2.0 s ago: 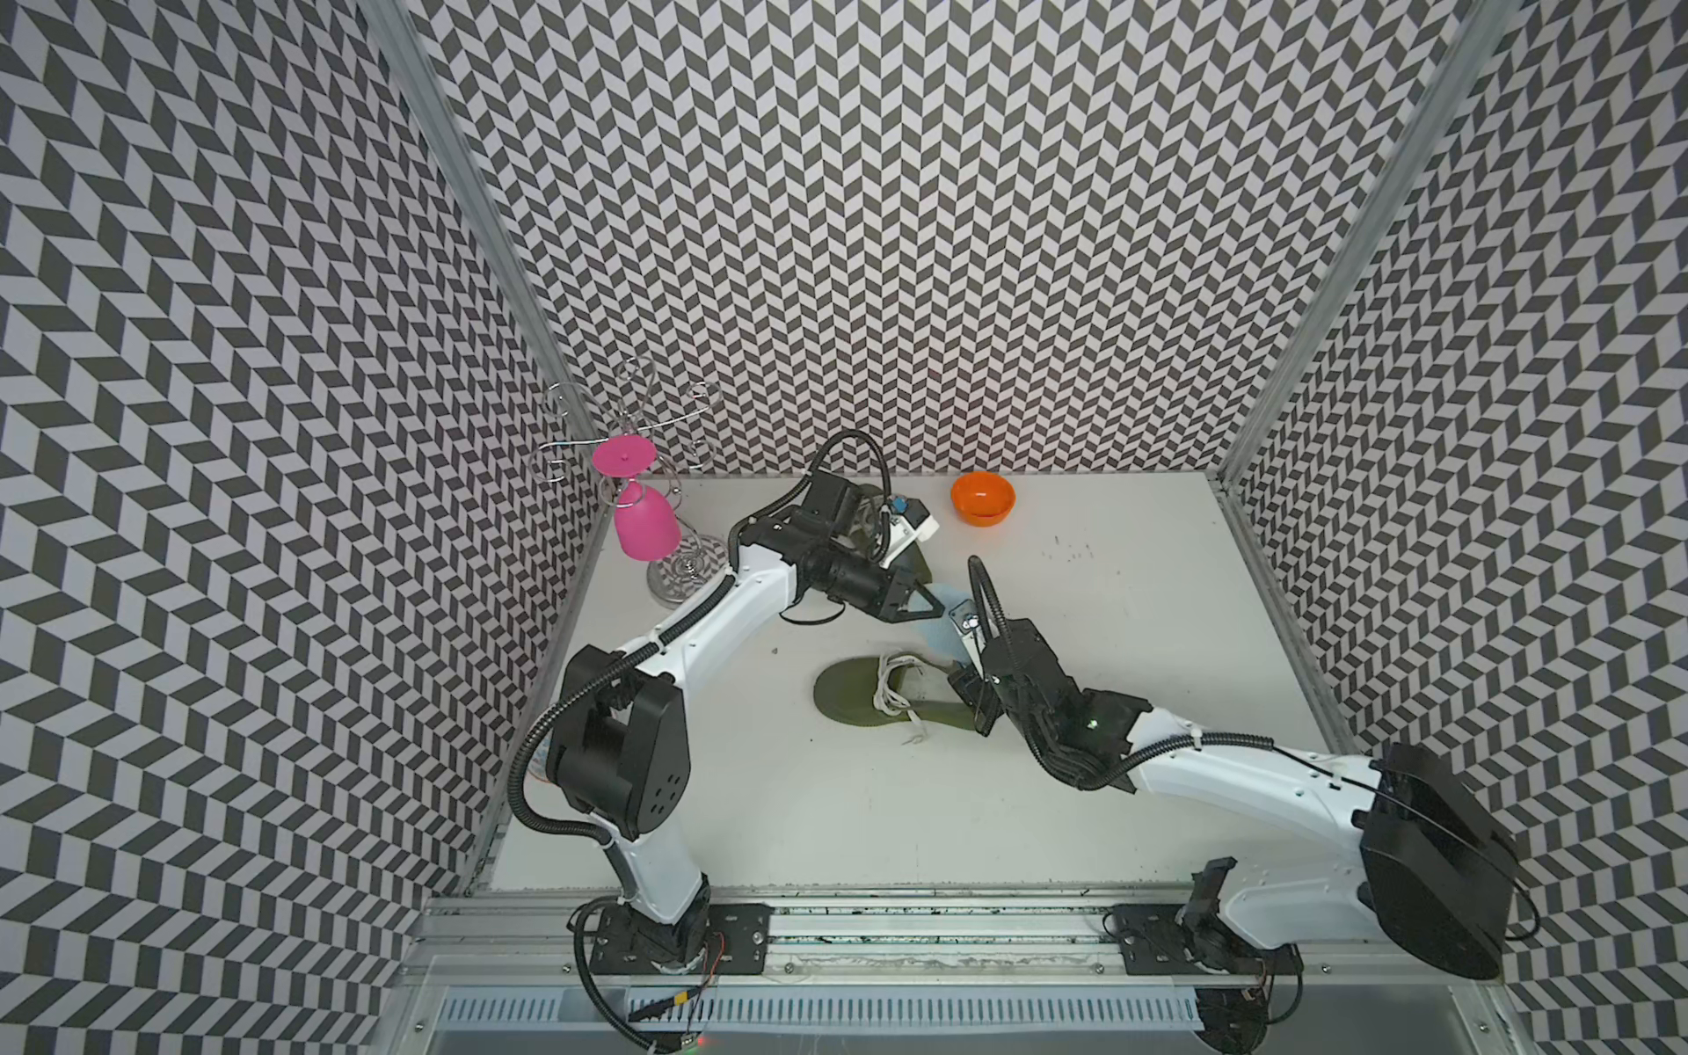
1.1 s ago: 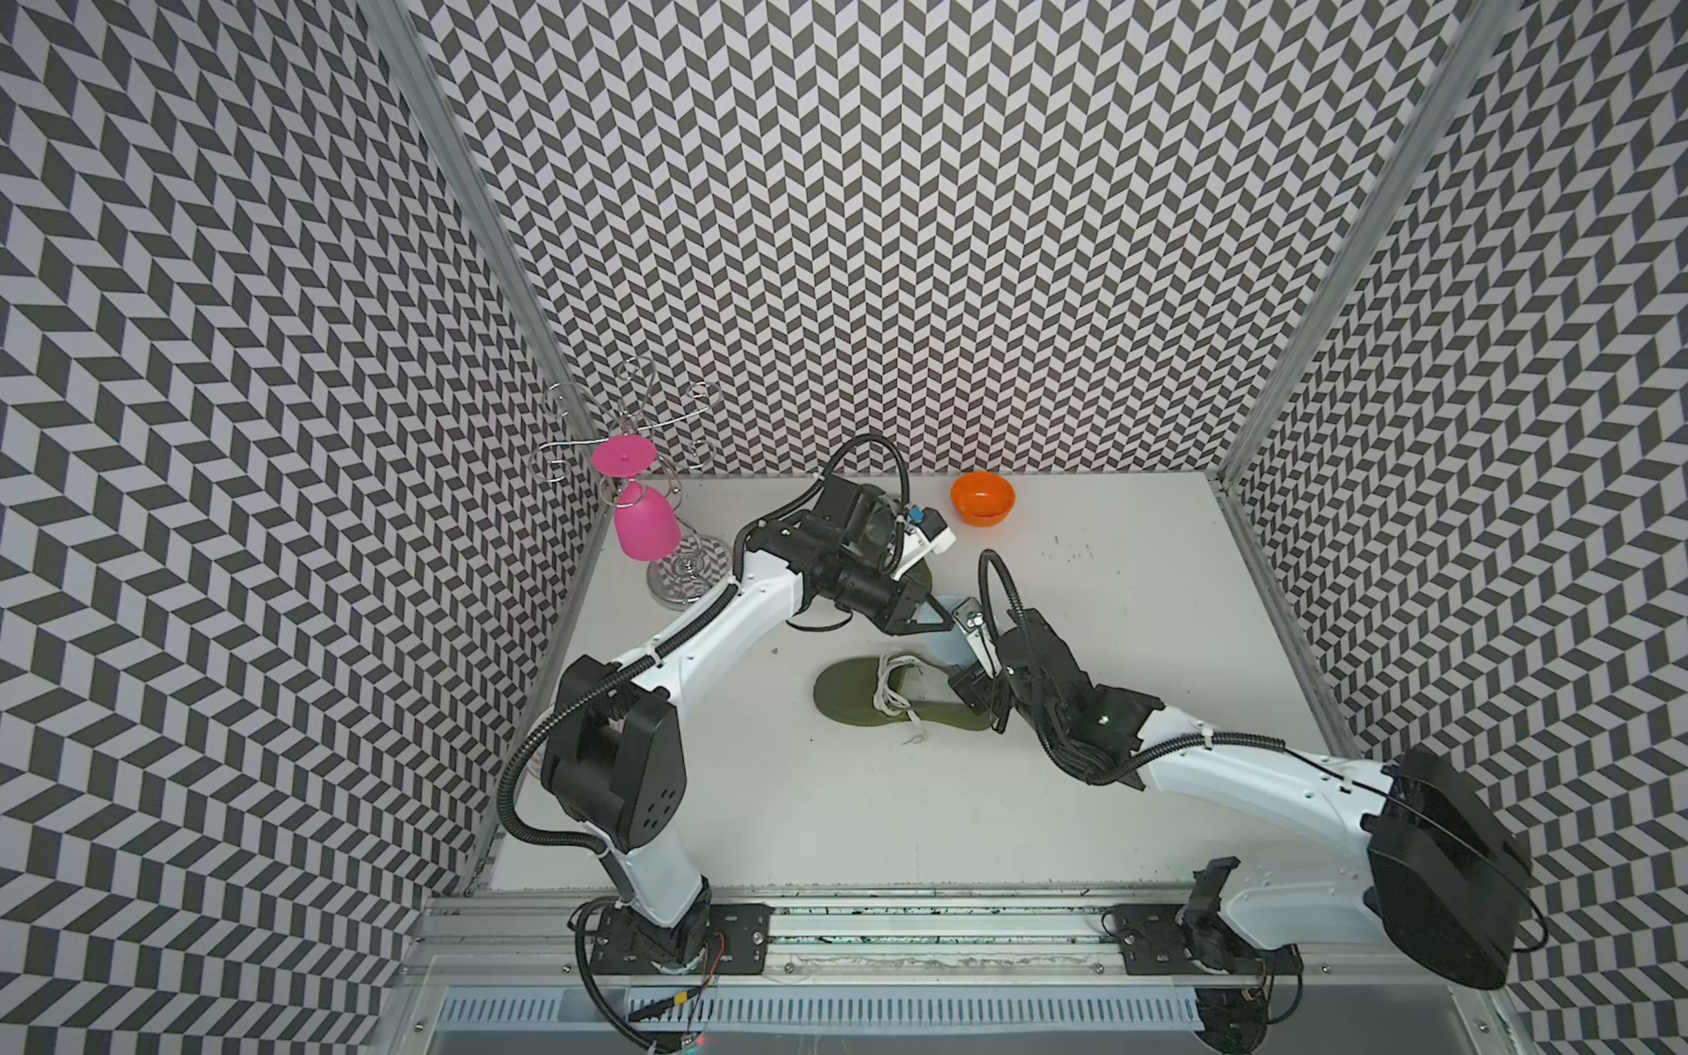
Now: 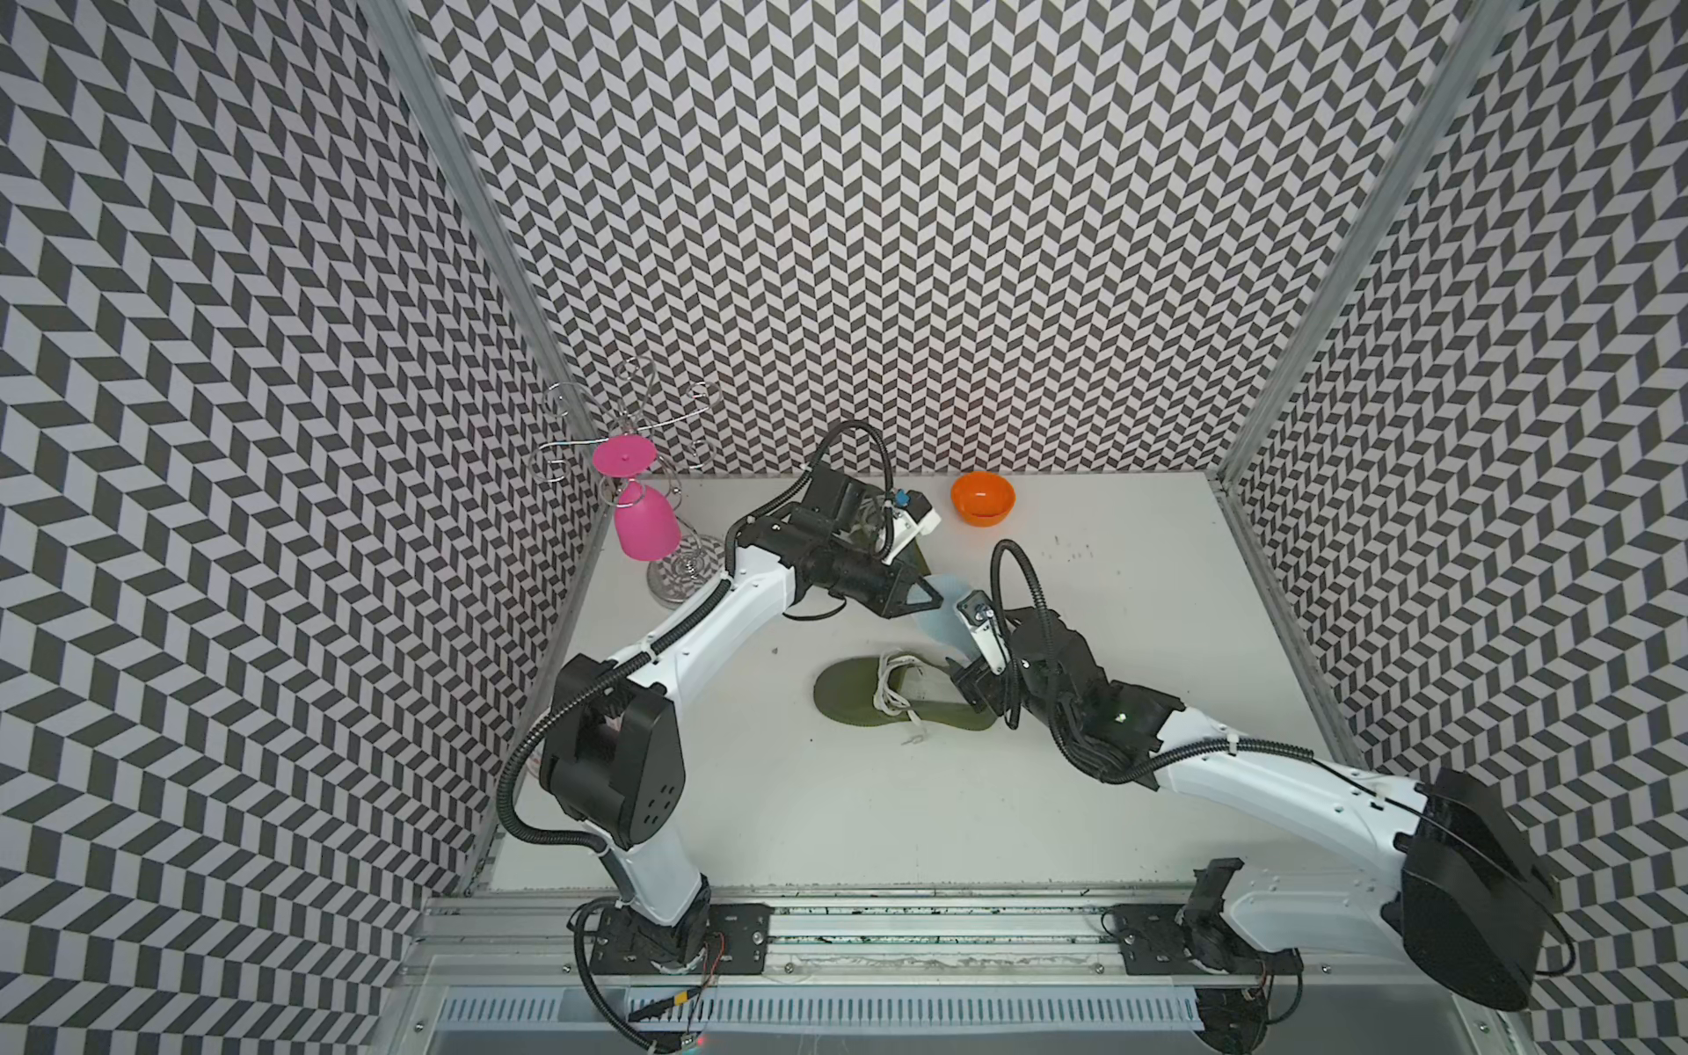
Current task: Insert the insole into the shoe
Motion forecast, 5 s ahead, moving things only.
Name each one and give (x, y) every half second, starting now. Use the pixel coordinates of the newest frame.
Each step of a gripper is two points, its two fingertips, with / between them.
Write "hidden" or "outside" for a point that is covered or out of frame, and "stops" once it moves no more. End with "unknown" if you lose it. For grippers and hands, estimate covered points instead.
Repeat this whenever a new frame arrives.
light blue insole: (965, 625) (976, 625) (984, 622) (986, 626) (988, 627) (991, 626) (994, 618) (990, 601) (998, 604) (1002, 610) (1009, 629)
robot's left gripper: (940, 602)/(941, 603) (945, 600)/(946, 601) (952, 598)/(953, 599) (958, 603)/(959, 604) (958, 604)/(958, 605) (955, 599)/(956, 601) (942, 579)/(958, 591) (865, 522)/(895, 527) (873, 653)/(920, 661) (875, 667)/(923, 683) (882, 671)/(894, 675)
robot's right gripper: (951, 658)/(1000, 616) (958, 645)/(1011, 597) (964, 652)/(1015, 601) (968, 641)/(1014, 591) (964, 641)/(998, 599) (968, 635)/(993, 605) (973, 629)/(991, 609) (973, 610)/(989, 595) (987, 598)/(1006, 586) (991, 606)/(1010, 594) (992, 622)/(1010, 610)

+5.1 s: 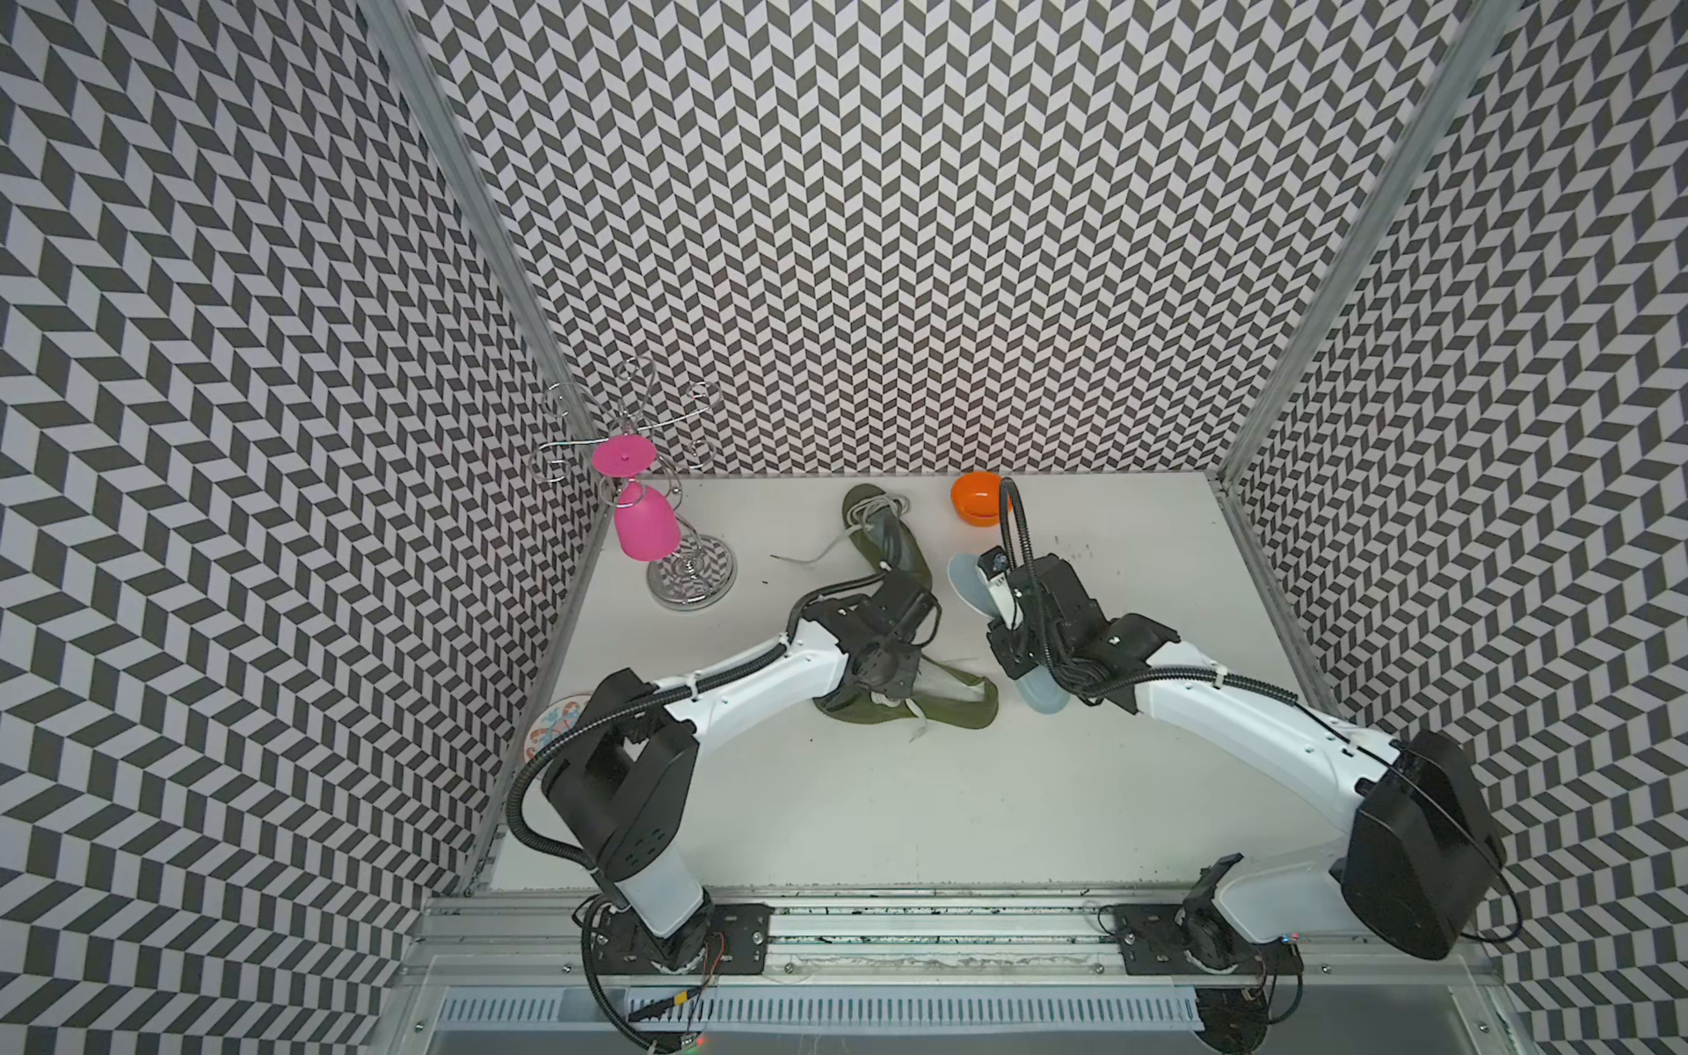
light blue insole: (1010, 633) (995, 695) (985, 737) (982, 740) (983, 743) (980, 729) (965, 717) (954, 708) (947, 703) (941, 694) (936, 692)
robot's left gripper: (882, 668)/(889, 670) (897, 658)/(900, 659) (895, 656)/(897, 658) (896, 654)/(898, 656) (910, 658)/(912, 660) (918, 665)/(919, 668) (919, 667)/(920, 669) (897, 665)/(899, 667) stops
robot's right gripper: (993, 628)/(1011, 617) (967, 704)/(982, 691) (970, 742)/(984, 728) (957, 744)/(970, 729) (969, 743)/(983, 728) (969, 723)/(983, 709) (941, 708)/(958, 689) (908, 720)/(950, 671) (935, 691)/(986, 658) (984, 715)/(1016, 717) (984, 713)/(990, 715)

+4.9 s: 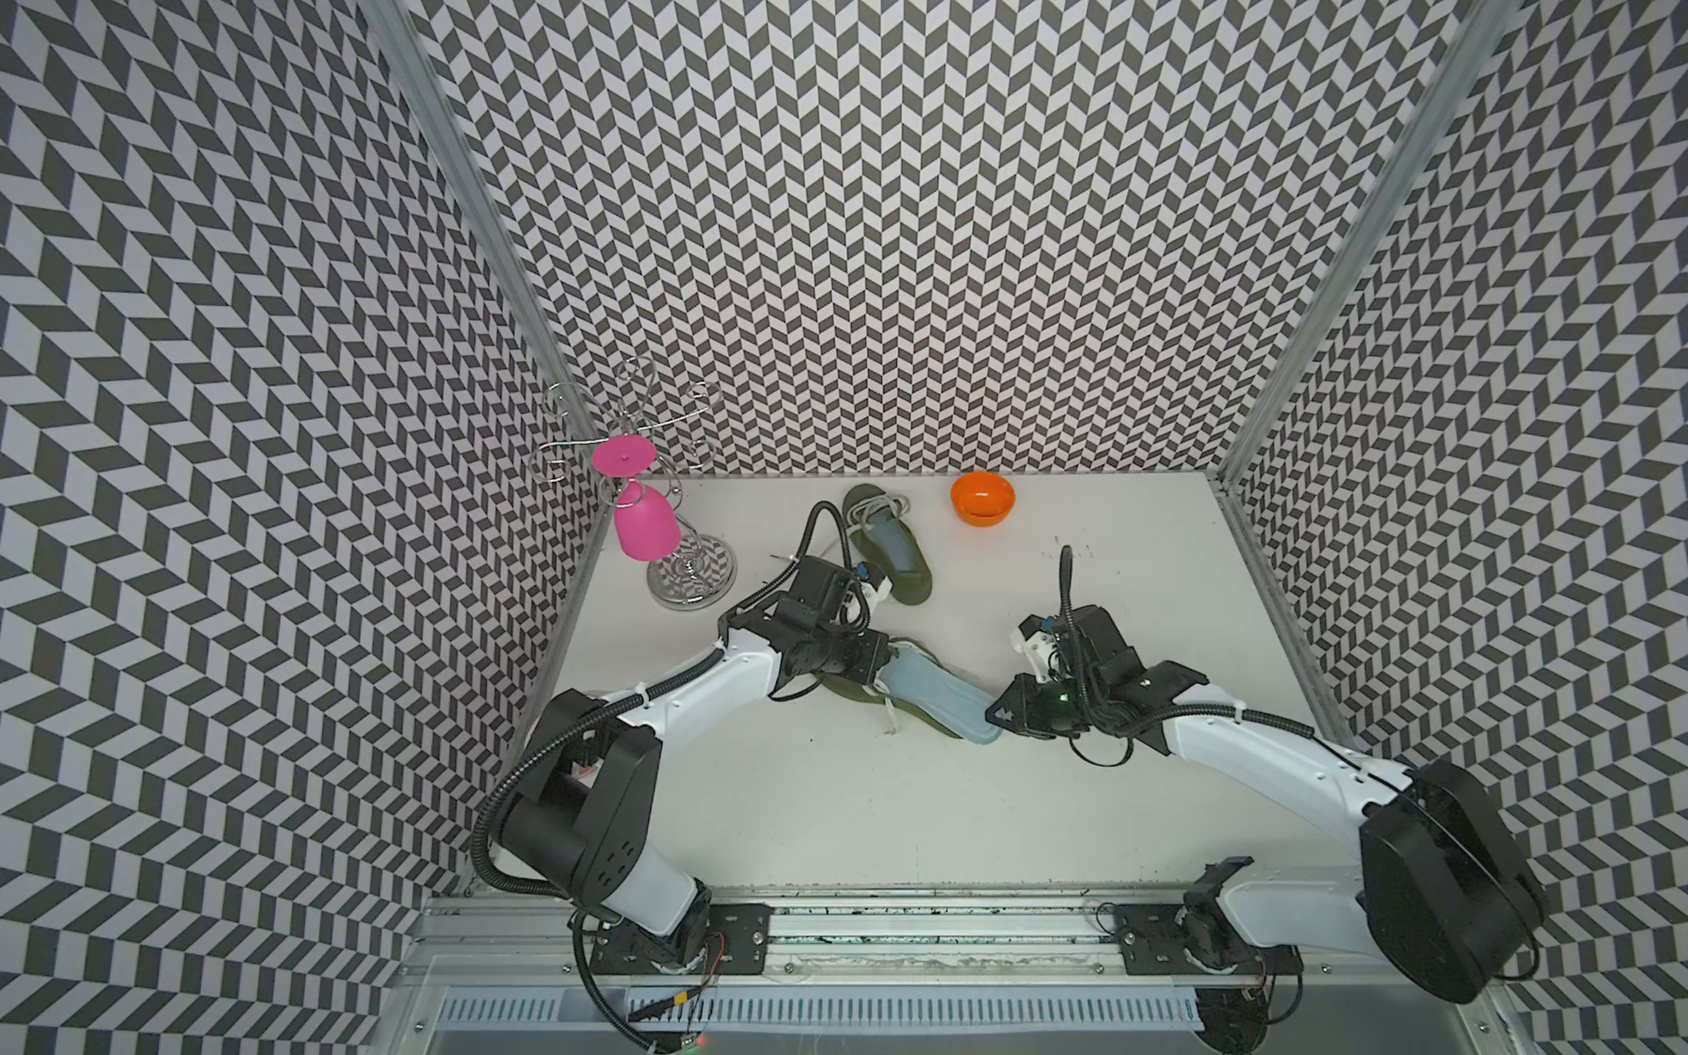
light blue insole: (936, 694) (931, 678) (928, 683) (925, 679) (923, 670) (920, 686) (923, 688) (931, 694) (948, 716) (980, 715) (1000, 704)
olive green laced shoe: (897, 683) (910, 683) (912, 688) (912, 683) (915, 675) (910, 686) (913, 691) (920, 699) (937, 718) (974, 713) (997, 702)
robot's left gripper: (888, 657)/(890, 658) (900, 662)/(902, 663) (909, 660)/(912, 661) (910, 662)/(912, 663) (902, 658)/(905, 658) (896, 661)/(898, 662) (903, 667)/(905, 668) (908, 672)/(910, 673) (938, 676)/(940, 678) (940, 626)/(970, 647) (871, 564)/(908, 558)
robot's right gripper: (985, 718)/(991, 719) (968, 679)/(973, 680) (957, 688)/(961, 688) (960, 695)/(964, 695) (952, 683)/(992, 674) (969, 665)/(1015, 654) (983, 705)/(1024, 694) (957, 682)/(993, 671) (958, 709)/(973, 703) (1006, 721)/(1008, 721) (1032, 706)/(1033, 706)

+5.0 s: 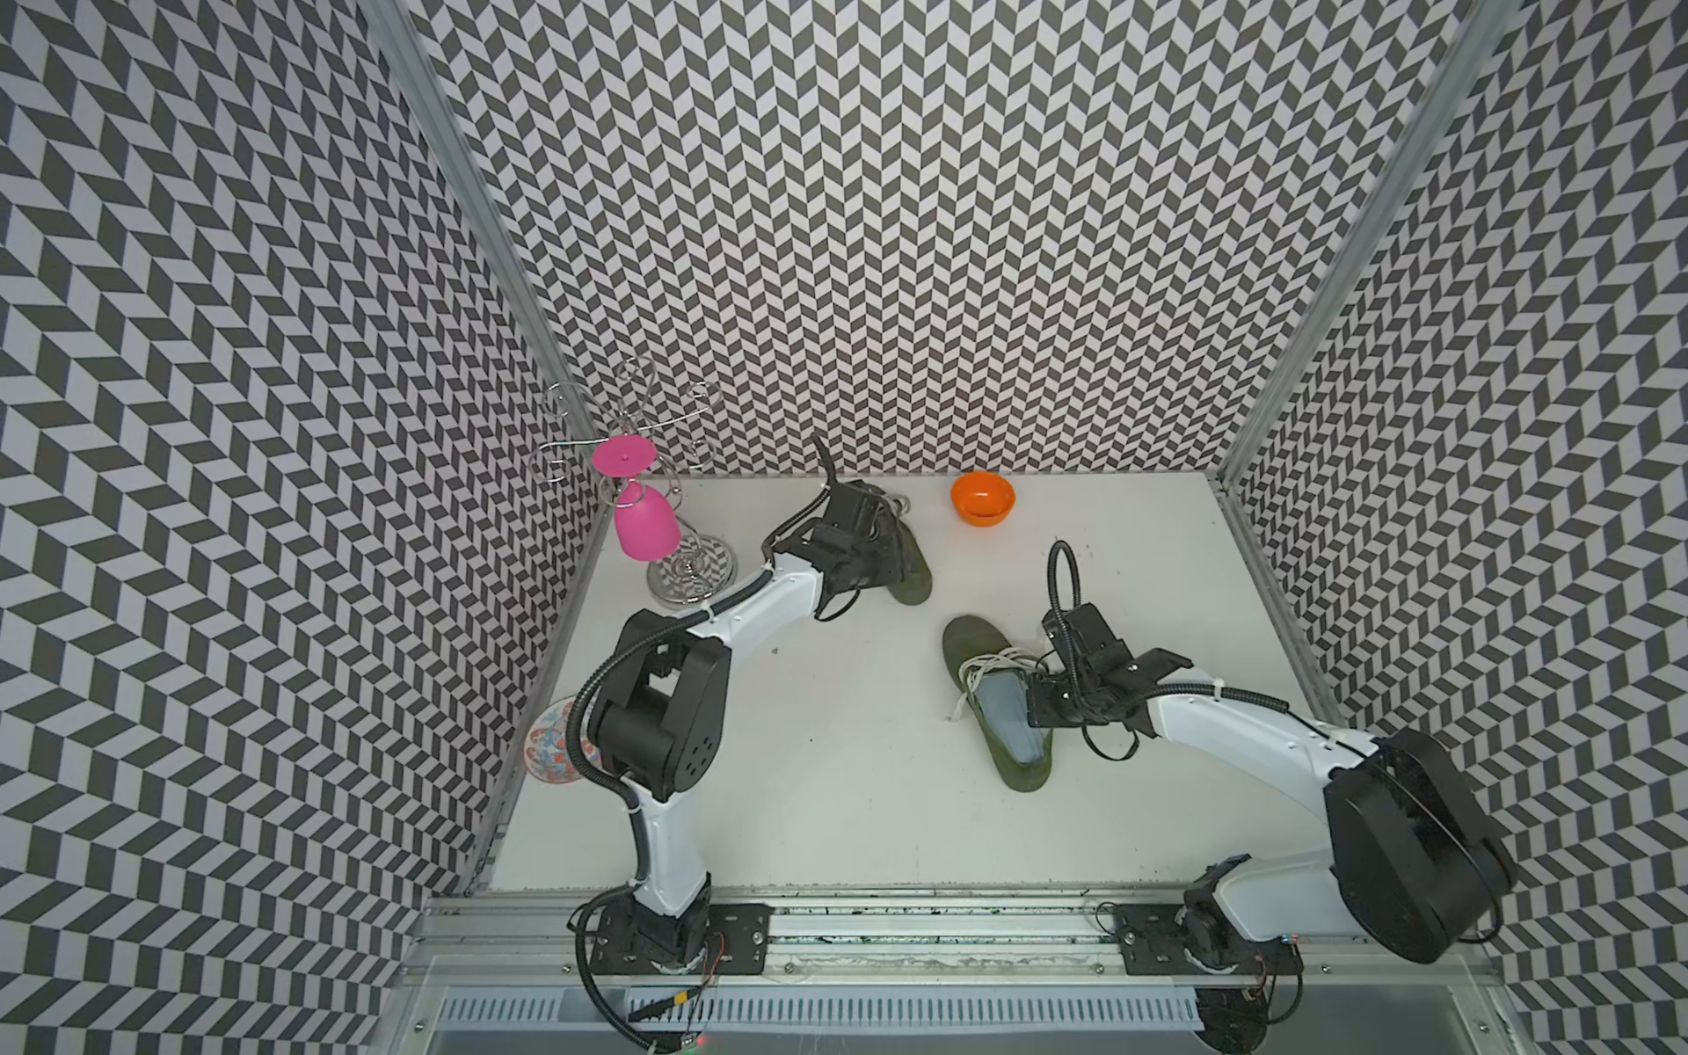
light blue insole: (1000, 704) (997, 702) (986, 686) (955, 636) (918, 586) (905, 559) stops
olive green laced shoe: (997, 702) (992, 696) (984, 680) (952, 630) (918, 583) (905, 557) stops
olive green laced shoe: (886, 541) (886, 541) (873, 557) (849, 578) (847, 575) (847, 562) stops
robot's left gripper: (871, 564)/(908, 558) (865, 557)/(892, 550) (850, 566)/(852, 566) (825, 586)/(827, 586) (824, 580)/(826, 580) (825, 566)/(827, 566) (820, 563)/(822, 562) (818, 558)/(820, 558) (822, 560)/(825, 559) (806, 541)/(834, 534) (718, 543)/(781, 540)
robot's right gripper: (1032, 706)/(1033, 706) (1024, 704)/(1026, 704) (1016, 688)/(1018, 688) (978, 644)/(980, 645) (943, 598)/(944, 598) (929, 570)/(930, 571) (931, 565)/(932, 565) (923, 554)/(938, 558) (917, 541)/(930, 546) (918, 532)/(945, 539) (1023, 549)/(1080, 558)

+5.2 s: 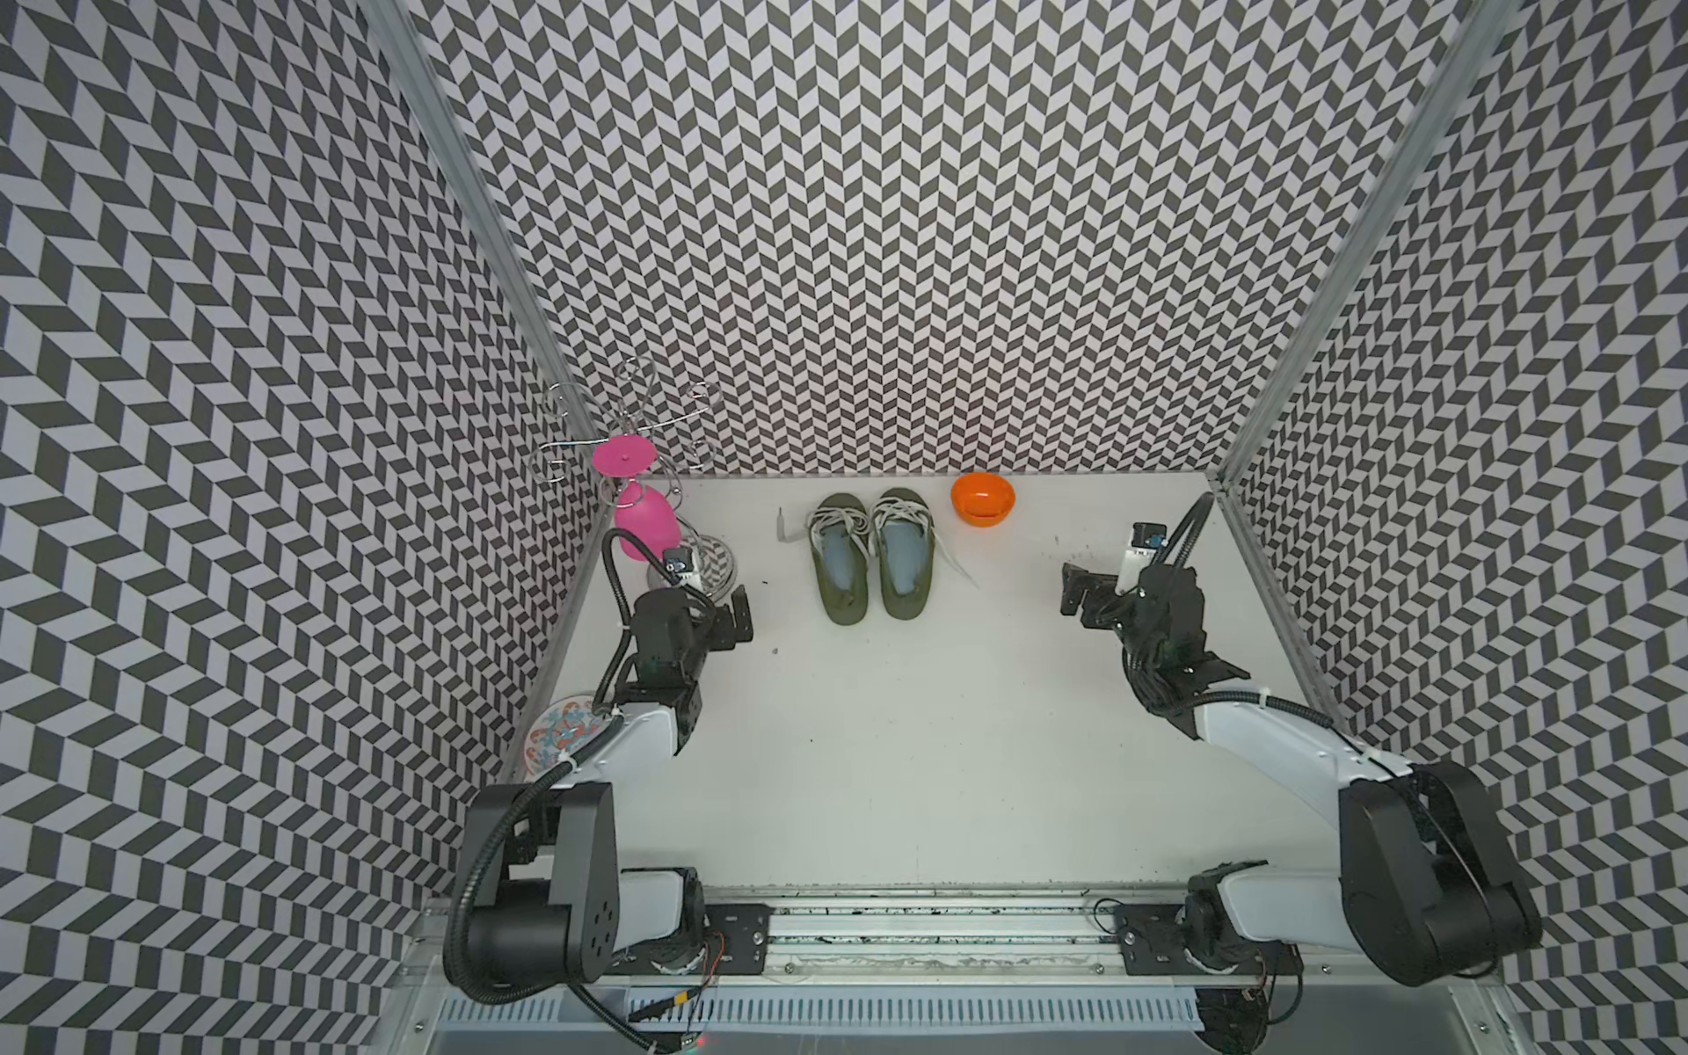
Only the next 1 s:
robot's right gripper: (1068, 565)/(1132, 571) (1125, 605)/(1191, 617) (1116, 602)/(1182, 607)

